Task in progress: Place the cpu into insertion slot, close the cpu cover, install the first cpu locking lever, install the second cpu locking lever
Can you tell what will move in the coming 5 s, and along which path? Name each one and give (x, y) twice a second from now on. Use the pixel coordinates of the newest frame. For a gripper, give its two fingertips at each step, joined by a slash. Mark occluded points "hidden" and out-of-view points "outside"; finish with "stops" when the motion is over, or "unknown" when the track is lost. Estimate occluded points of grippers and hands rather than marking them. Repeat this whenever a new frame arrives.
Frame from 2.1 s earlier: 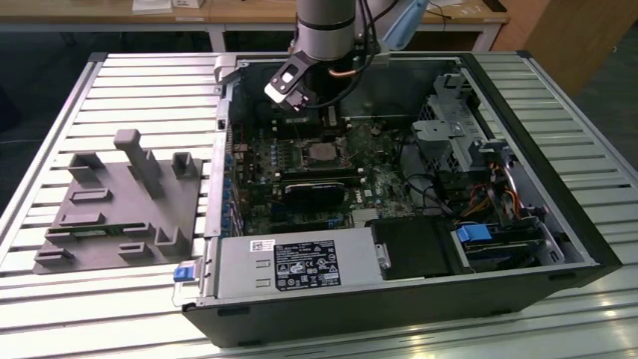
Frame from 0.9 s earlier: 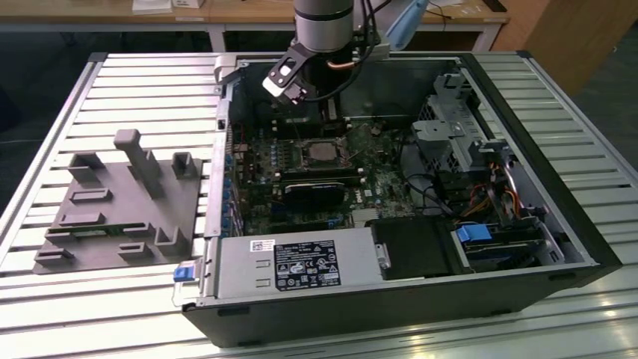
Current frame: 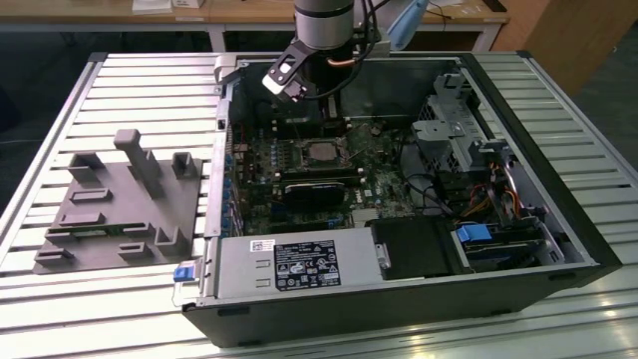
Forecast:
gripper: (330, 138)/(330, 138) (327, 138)/(327, 138) (327, 138)/(327, 138) (327, 138)/(327, 138) (327, 138)/(327, 138) (327, 135)/(327, 135) (327, 134)/(327, 133) (329, 133)/(329, 133) (337, 133)/(337, 133) (348, 132)/(348, 132) (360, 132)/(360, 132)

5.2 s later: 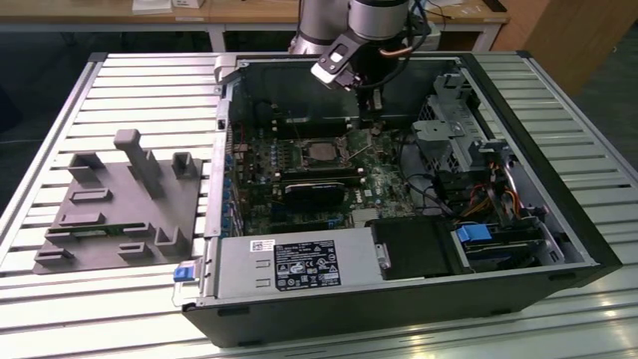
gripper: (364, 132)/(364, 132) (375, 131)/(375, 131) (380, 131)/(380, 131) (379, 134)/(379, 134) (379, 137)/(379, 137) (378, 138)/(378, 138) (374, 138)/(374, 138) (370, 139)/(370, 139) (369, 139)/(369, 139) (364, 139)/(364, 139) (357, 139)/(357, 139)

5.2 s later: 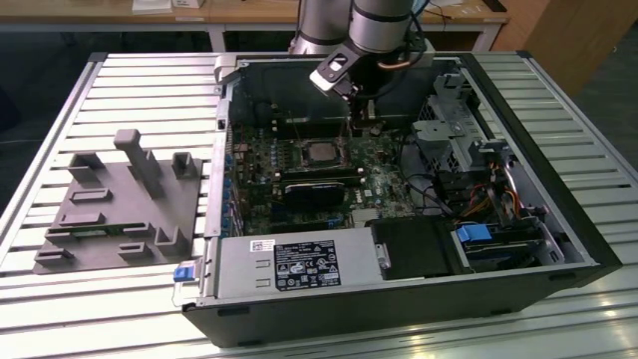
metal CPU socket cover: (345, 136) (330, 146) (324, 151) stops
gripper: (354, 139)/(354, 139) (348, 140)/(348, 139) (348, 140)/(348, 140) (343, 140)/(343, 140) (338, 142)/(338, 142) (333, 144)/(333, 143) (328, 145)/(328, 145) stops

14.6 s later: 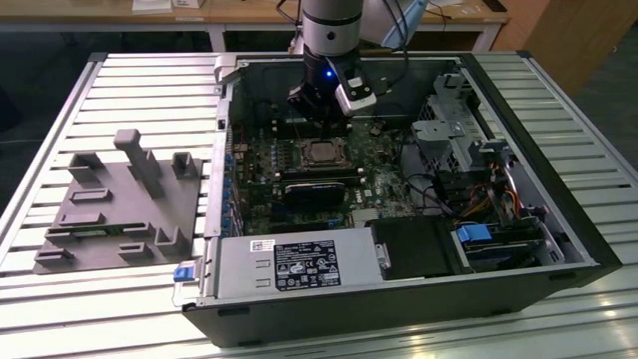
gripper: (326, 140)/(326, 140) (326, 140)/(326, 140) (320, 140)/(320, 140) (315, 140)/(315, 140) (309, 141)/(309, 141) (302, 141)/(302, 141) (297, 141)/(297, 141) (294, 142)/(294, 142) (291, 140)/(291, 140) (291, 137)/(290, 137) (291, 134)/(291, 134)

